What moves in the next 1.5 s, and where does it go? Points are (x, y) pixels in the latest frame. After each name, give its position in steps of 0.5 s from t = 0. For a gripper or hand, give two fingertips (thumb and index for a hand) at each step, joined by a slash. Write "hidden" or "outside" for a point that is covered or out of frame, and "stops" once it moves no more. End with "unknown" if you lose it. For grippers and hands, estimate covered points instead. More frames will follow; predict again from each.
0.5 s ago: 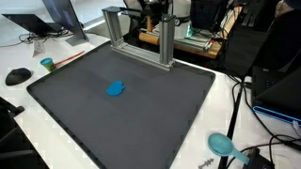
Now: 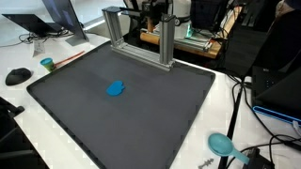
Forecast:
human hand: (275, 9)/(274, 15) (273, 12)/(272, 18) (269, 13)/(271, 20) (263, 12)/(265, 20)
gripper: (136, 10)/(153, 12) (124, 9)/(137, 14) (111, 5)/(123, 10) (107, 8)/(119, 13)

